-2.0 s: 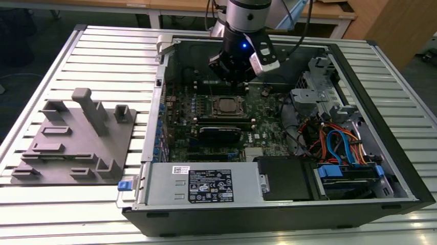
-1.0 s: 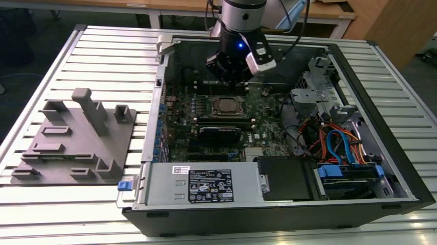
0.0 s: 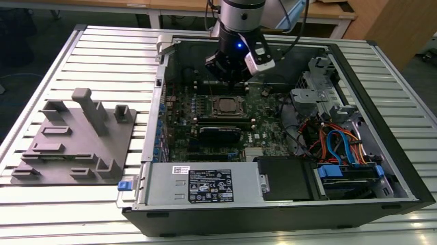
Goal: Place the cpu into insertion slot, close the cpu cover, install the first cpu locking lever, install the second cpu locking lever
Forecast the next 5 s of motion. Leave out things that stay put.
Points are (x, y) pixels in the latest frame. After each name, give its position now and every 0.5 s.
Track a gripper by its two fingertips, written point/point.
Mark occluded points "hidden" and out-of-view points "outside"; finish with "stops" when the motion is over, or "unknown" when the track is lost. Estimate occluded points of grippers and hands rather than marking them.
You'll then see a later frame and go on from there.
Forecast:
gripper: (229, 97)/(228, 97) (228, 97)/(228, 97) (228, 97)/(228, 97) (227, 97)/(227, 97) (225, 97)/(225, 97) (222, 96)/(222, 96) (218, 97)/(218, 97) (213, 97)/(213, 97) (209, 97)/(209, 97) stops

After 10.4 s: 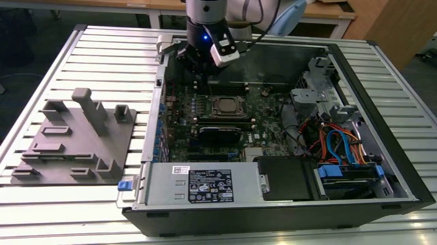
metal cpu locking lever: (210, 87) (210, 87) (210, 87) (211, 87) (211, 87) (211, 87) (212, 87) (214, 87) (221, 89) (225, 91) (225, 91)
gripper: (204, 90)/(204, 90) (203, 89)/(203, 89) (203, 88)/(203, 88) (203, 87)/(203, 87) (205, 87)/(204, 87) (206, 87)/(206, 87) (208, 87)/(207, 87) (210, 87)/(210, 87) stops

